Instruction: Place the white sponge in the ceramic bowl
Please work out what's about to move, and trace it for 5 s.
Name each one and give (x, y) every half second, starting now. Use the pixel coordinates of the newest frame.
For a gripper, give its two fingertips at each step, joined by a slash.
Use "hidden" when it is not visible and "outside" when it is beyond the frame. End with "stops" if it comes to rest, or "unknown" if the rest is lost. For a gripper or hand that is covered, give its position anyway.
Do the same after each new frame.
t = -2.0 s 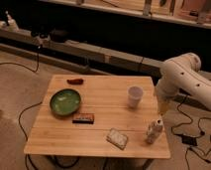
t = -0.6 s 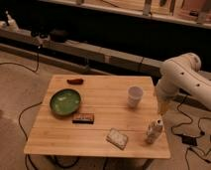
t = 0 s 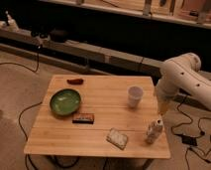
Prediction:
robot's right gripper: (161, 115)/(156, 96) (161, 115)/(156, 96) (159, 114)/(154, 96) (134, 114)/(124, 96) (132, 114)/(123, 96) (126, 121)/(118, 102) (129, 129)/(120, 111) (134, 136)/(124, 120) (129, 140)/(119, 124) (127, 145)/(118, 129) (126, 147)/(119, 131)

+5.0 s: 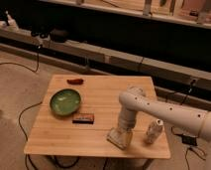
white sponge: (117, 139) (116, 139) (116, 140) (116, 141) (115, 136) (114, 126) (112, 116) (108, 103) (102, 97) (92, 94) (83, 92)
robot's right gripper: (126, 147)/(119, 131) (129, 146)/(122, 130) (125, 146)/(120, 134) (124, 141)/(123, 140) (121, 132)/(121, 130) (120, 122)/(120, 120) (121, 117)/(120, 116) (115, 100)/(115, 99) (109, 97)/(108, 96) (102, 92)/(101, 91) (88, 93)/(88, 92)

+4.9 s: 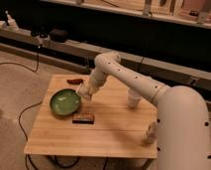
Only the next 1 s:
white sponge: (84, 92) (77, 92) (69, 92)
robot's right gripper: (91, 92)/(91, 91) (80, 95)/(78, 90) (78, 99)/(73, 85)

